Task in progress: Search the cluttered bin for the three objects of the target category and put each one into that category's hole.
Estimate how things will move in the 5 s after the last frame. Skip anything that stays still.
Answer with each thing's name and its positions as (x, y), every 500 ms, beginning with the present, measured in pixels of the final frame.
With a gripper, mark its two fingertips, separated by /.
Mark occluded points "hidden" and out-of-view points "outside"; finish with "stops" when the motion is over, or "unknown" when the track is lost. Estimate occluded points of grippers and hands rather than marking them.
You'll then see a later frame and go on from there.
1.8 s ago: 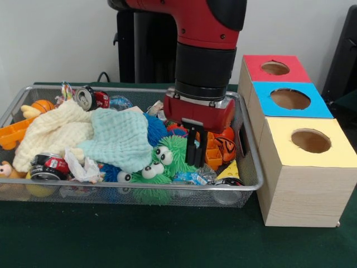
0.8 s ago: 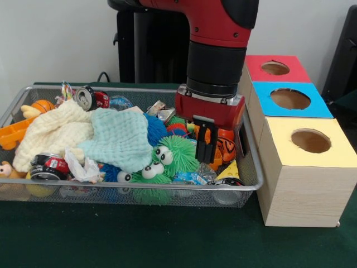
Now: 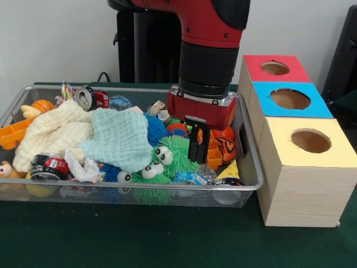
gripper: (193, 161)/(193, 161) (192, 161)/(192, 161) (193, 161)/(192, 161) (204, 164)/(181, 158) (204, 164)/(181, 158) (203, 165)/(181, 159) (200, 173)/(178, 166) (198, 179)/(177, 172) (197, 181)/(177, 174) (196, 185)/(175, 178) (195, 188)/(174, 181)

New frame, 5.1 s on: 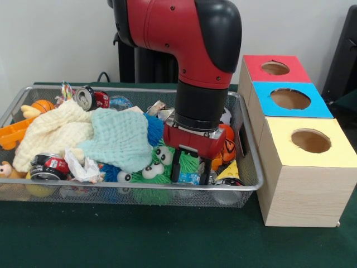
clear plastic bottle with blue label: (194, 179) (194, 179) (194, 180) (196, 180) (196, 179) (198, 170) (205, 167) (208, 165) (208, 156) (207, 139) (213, 124)
gripper: (195, 188)/(174, 181) (194, 189)/(174, 183) (192, 193)/(172, 186) (182, 193)/(182, 193) (182, 193)/(182, 193) (191, 177)/(191, 177) (201, 163)/(201, 163) (203, 158)/(203, 158) (204, 148)/(204, 148) (203, 130)/(203, 130) (209, 111)/(209, 111)

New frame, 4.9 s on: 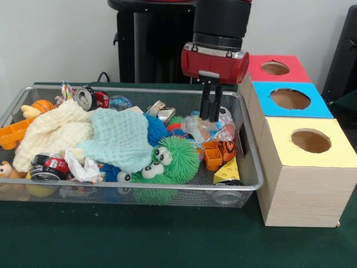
clear plastic bottle with blue label: (209, 127) (229, 110) (244, 94) (253, 87) (254, 83) (254, 80) (258, 73) (261, 68) (268, 66) (274, 67) (274, 68)
gripper: (204, 119)/(204, 119) (225, 102)/(225, 102) (247, 82)/(247, 82) (254, 70)/(254, 70) (256, 66)/(256, 66) (256, 63)/(256, 63) (261, 58)/(261, 58) (262, 53)/(262, 53) (268, 49)/(268, 49) (277, 50)/(277, 50) (276, 52)/(276, 52)

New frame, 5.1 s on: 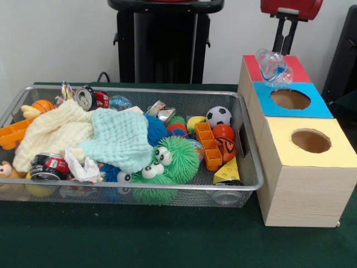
clear plastic bottle with blue label: (274, 69) (276, 69) (282, 70) stops
gripper: (277, 52)/(277, 52) (278, 52)/(278, 52) (284, 53)/(284, 53) (282, 58)/(282, 58) (283, 59)/(283, 59) (285, 58)/(285, 58) (288, 57)/(288, 57) (285, 55)/(285, 55) stops

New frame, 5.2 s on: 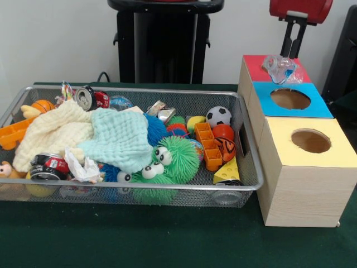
clear plastic bottle with blue label: (283, 70) (278, 71) (278, 72) (295, 90) stops
gripper: (285, 55)/(285, 55) (278, 59)/(278, 59) (277, 59)/(277, 59) (286, 52)/(286, 52) (288, 49)/(288, 49) (289, 49)/(289, 49) (289, 49)/(289, 49) (293, 58)/(293, 58) (297, 64)/(297, 64) (298, 66)/(298, 66) (296, 67)/(296, 67)

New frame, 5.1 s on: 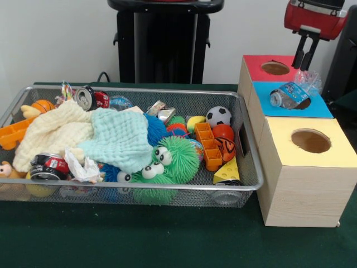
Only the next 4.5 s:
clear plastic bottle with blue label: (296, 91) (296, 91) (296, 91) (296, 91) (296, 91) (292, 91) (288, 88) (288, 88) (290, 88) (291, 89)
gripper: (296, 67)/(296, 67) (294, 68)/(294, 68) (294, 69)/(294, 69) (295, 70)/(295, 70) (295, 73)/(295, 73) (291, 83)/(291, 83) (288, 86)/(288, 86) (289, 86)/(289, 86) (290, 88)/(290, 88) (293, 94)/(293, 94)

